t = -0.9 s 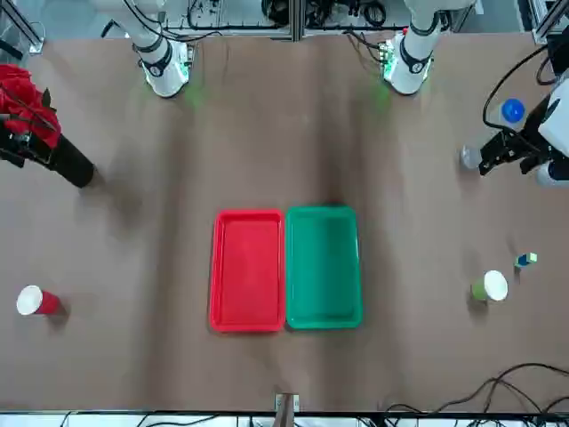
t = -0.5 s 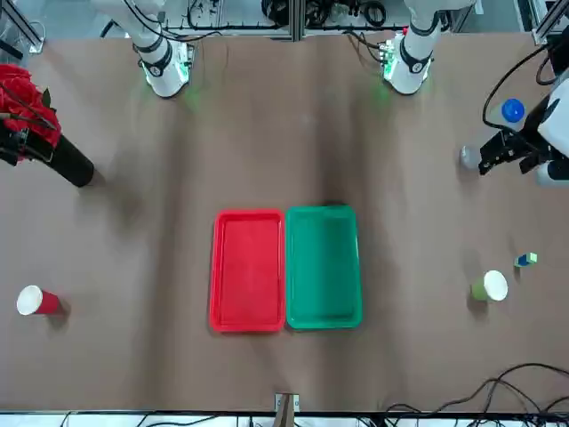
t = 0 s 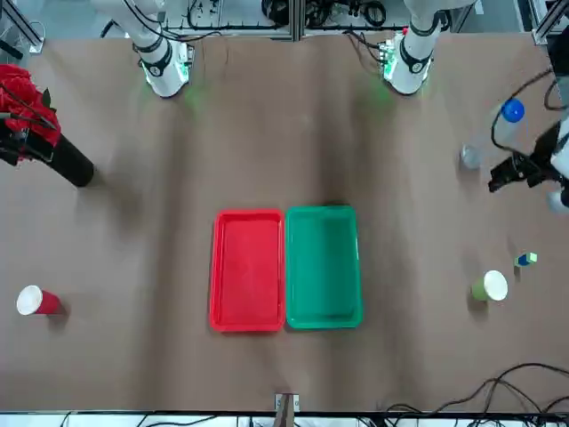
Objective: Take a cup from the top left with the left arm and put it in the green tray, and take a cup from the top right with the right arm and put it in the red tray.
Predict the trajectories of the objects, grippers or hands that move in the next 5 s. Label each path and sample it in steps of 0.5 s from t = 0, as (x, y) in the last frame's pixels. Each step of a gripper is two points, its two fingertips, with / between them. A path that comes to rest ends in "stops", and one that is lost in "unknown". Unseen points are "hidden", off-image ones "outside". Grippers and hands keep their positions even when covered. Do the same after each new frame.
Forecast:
red paper cup: (38, 301) (38, 301) (38, 301) (38, 301) (38, 301) (43, 298) (50, 295) (67, 289) (122, 275) (182, 266) (228, 265)
green paper cup: (490, 286) (490, 286) (490, 286) (490, 286) (490, 286) (478, 281) (458, 273) (443, 266) hidden hidden hidden
left gripper: (48, 163)/(52, 152) (38, 204)/(44, 193) (39, 274)/(44, 263) (45, 307)/(51, 294) (51, 312)/(57, 297) (54, 309)/(59, 294) (57, 303)/(62, 288) (69, 298)/(75, 282) (120, 295)/(127, 278) (181, 288)/(188, 271) (235, 280)/(238, 263)
right gripper: (492, 193)/(488, 182) (493, 258)/(489, 247) (486, 283)/(483, 271) (480, 292)/(477, 280) (477, 293)/(473, 280) (465, 290)/(460, 277) (447, 284)/(442, 271) (421, 277)/(416, 265) (363, 270)/(357, 258) (325, 266)/(317, 254) (320, 269)/(313, 257)

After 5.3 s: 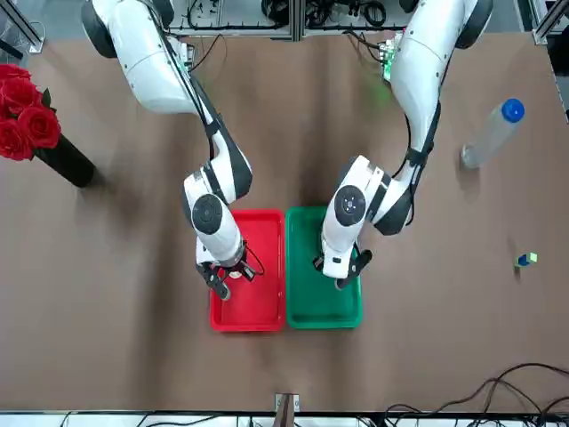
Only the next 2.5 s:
left gripper: (249, 280)/(248, 262) (251, 281)/(252, 262) (245, 286)/(252, 270) (139, 314)/(147, 302) (63, 279)/(70, 268) (44, 238)/(49, 227)
right gripper: (322, 272)/(315, 261) (335, 283)/(330, 270) (407, 248)/(401, 237) (472, 212)/(468, 201) (469, 192)/(466, 181) (465, 193)/(461, 181)

